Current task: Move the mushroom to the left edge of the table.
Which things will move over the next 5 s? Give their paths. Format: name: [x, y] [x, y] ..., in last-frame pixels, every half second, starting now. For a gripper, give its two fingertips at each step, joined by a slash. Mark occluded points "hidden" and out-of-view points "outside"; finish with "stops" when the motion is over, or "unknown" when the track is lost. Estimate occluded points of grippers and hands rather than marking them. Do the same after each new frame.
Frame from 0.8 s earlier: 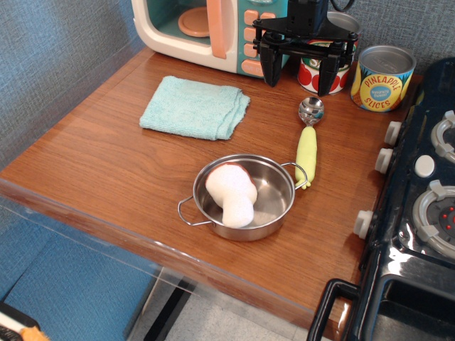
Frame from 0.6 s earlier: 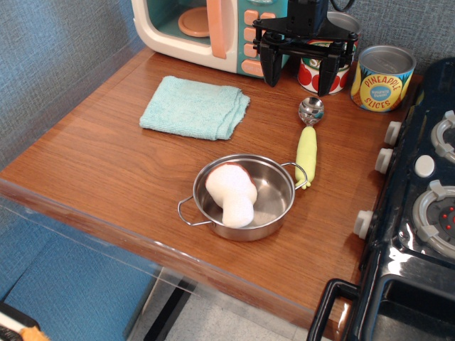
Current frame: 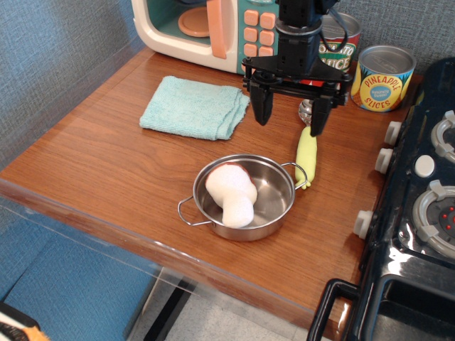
white plush mushroom: [232, 193] [232, 193] [232, 193] [231, 193] [231, 194] [231, 194] [234, 186] [232, 151] [187, 82] [139, 66] [133, 64]
black robot gripper: [262, 124]/[315, 135] [240, 159]/[299, 175] [224, 186]/[283, 203] [213, 199]/[271, 214] [207, 200]/[264, 214] [204, 203]/[254, 214] [215, 195]/[243, 202] [213, 156]/[235, 162] [167, 88]/[188, 92] [124, 74]/[142, 76] [118, 72]/[136, 74]

